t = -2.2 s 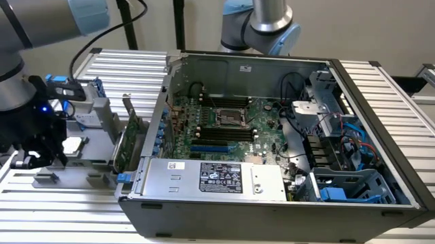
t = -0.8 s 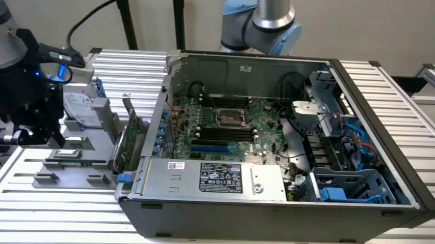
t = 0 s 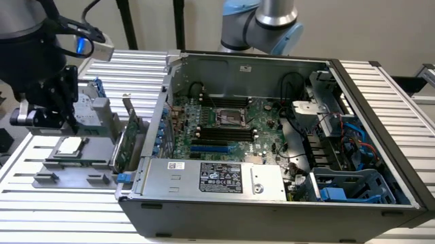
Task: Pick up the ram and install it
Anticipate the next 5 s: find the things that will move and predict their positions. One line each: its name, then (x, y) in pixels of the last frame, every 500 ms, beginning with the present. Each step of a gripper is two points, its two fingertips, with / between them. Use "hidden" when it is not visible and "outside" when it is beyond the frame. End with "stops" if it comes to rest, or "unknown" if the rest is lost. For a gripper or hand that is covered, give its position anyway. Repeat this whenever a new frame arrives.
green RAM stick: (67, 131) (76, 122) (87, 116) (100, 113) (115, 113) (130, 113) (145, 113) (160, 113) (175, 112) (188, 111) (201, 108)
gripper: (91, 136)/(91, 136) (104, 126)/(104, 126) (117, 117)/(117, 117) (133, 113)/(133, 113) (148, 111)/(148, 111) (163, 109)/(163, 109) (178, 108)/(178, 108) (191, 106)/(191, 106) (204, 105)/(204, 105) (216, 103)/(216, 103) (223, 99)/(223, 99)

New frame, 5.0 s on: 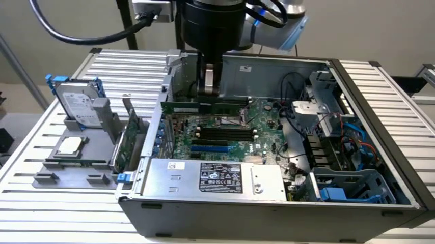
green RAM stick: (201, 108) (209, 105) (215, 102) (220, 99) (224, 96) (228, 94) (230, 94) (230, 94) (230, 94) (230, 96) (230, 98)
gripper: (223, 99)/(223, 99) (228, 95)/(228, 95) (230, 92)/(230, 92) (231, 88)/(231, 88) (232, 84)/(232, 84) stops

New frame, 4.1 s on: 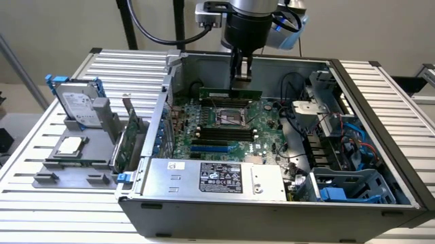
green RAM stick: (230, 94) (230, 96) (230, 98) (230, 100) (230, 102) (230, 106) (230, 109) (229, 112) (229, 115) (228, 118) (228, 122)
gripper: (234, 83)/(234, 83) (234, 83)/(234, 83) (234, 85)/(234, 85) (233, 88)/(233, 88) (233, 91)/(233, 91) (232, 94)/(232, 94) (232, 97)/(232, 97) (231, 100)/(231, 100) (231, 103)/(231, 103) (230, 106)/(230, 106) (230, 109)/(230, 109)

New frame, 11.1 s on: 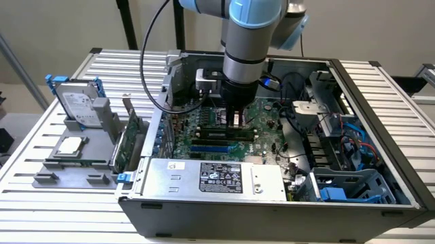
gripper: (225, 106)/(233, 130) (225, 102)/(234, 126) (228, 113)/(228, 113) (228, 113)/(228, 113) (228, 113)/(228, 113) (228, 113)/(228, 113) (228, 113)/(228, 113) (228, 113)/(228, 113) (227, 114)/(227, 114) (227, 116)/(227, 116) (227, 117)/(227, 117)

